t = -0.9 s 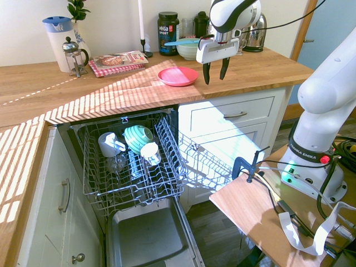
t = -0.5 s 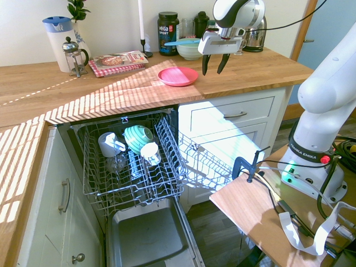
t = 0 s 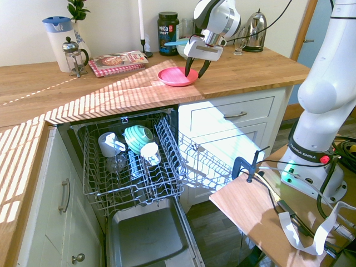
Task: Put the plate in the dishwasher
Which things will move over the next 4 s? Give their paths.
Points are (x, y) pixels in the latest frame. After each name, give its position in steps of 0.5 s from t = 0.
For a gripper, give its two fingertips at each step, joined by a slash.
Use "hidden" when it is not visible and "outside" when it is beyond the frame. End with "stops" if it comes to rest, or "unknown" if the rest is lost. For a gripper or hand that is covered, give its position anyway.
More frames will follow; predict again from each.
pink plate: (178, 76) (178, 76) (173, 77) (164, 71) (149, 52) (128, 95) (117, 131) (121, 148) (121, 160)
robot gripper: (186, 76)/(199, 78) (188, 77)/(199, 79) (187, 79)/(193, 80) (180, 71)/(183, 70) (161, 43)/(164, 41) (131, 76)/(134, 74) (111, 116)/(113, 113) (108, 139)/(109, 137) (106, 154)/(107, 152)

